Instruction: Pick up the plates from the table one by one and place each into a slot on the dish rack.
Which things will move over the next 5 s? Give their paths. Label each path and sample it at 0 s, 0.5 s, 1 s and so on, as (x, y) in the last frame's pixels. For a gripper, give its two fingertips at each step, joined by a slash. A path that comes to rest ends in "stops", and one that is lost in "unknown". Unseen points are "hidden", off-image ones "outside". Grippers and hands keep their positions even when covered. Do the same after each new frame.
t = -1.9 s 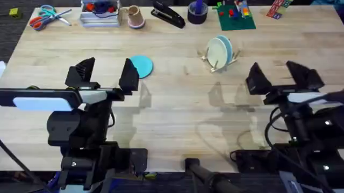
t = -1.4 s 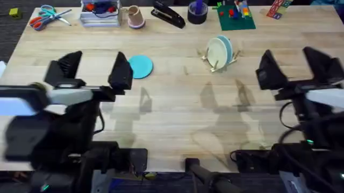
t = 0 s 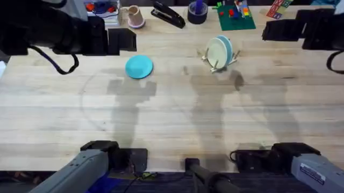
robot's left gripper: (95, 46)/(127, 45) (118, 44)/(118, 44) (118, 40)/(118, 40) (121, 47)/(121, 47) (126, 56)/(126, 56) (129, 63)/(129, 63) (133, 66)/(133, 66) stops
robot's right gripper: (268, 34)/(301, 35) (268, 34)/(301, 36) (267, 35)/(301, 37) (267, 37)/(300, 39) (267, 37)/(300, 39) (267, 37)/(300, 39) (265, 39)/(298, 41) (255, 29)/(289, 27) (196, 31)/(224, 23) (159, 42)/(182, 35) (144, 51)/(166, 50)

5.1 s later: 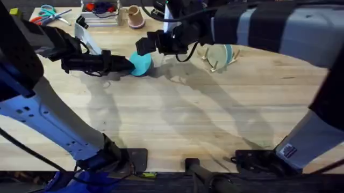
turquoise plate: (140, 63) (140, 63) (139, 62) (139, 62) (151, 51) (170, 33) (195, 35) (224, 37) (248, 25) (267, 16) (266, 17)
robot's left gripper: (133, 65)/(133, 65) (133, 65)/(133, 65) (133, 65)/(133, 65) (133, 65)/(133, 65) (131, 65)/(131, 65) (119, 44)/(119, 44) (129, 46)/(129, 46) (133, 62)/(133, 62) (130, 65)/(160, 63) stops
robot's right gripper: (143, 53)/(164, 53) (135, 58)/(156, 61) (146, 59)/(147, 60) (146, 59)/(146, 59) (152, 52)/(152, 52) (174, 27)/(174, 27) (204, 25)/(204, 25) (234, 28)/(234, 28) (258, 12)/(258, 12) (276, 5)/(276, 5) (275, 7)/(275, 7)

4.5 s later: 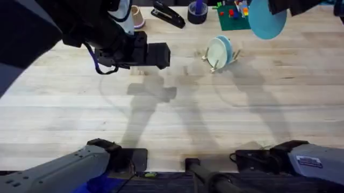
turquoise plate: (267, 16) (266, 17) (267, 18) (262, 21) (249, 27) (242, 31) (237, 36) (233, 42) (230, 46) (230, 46) (227, 48)
robot's right gripper: (276, 5)/(276, 5) (275, 7)/(275, 7) (275, 7)/(275, 7) (272, 11)/(272, 11) (255, 18)/(255, 18) (246, 25)/(246, 25) (243, 27)/(243, 27) (239, 32)/(239, 32) (234, 38)/(234, 38) stops

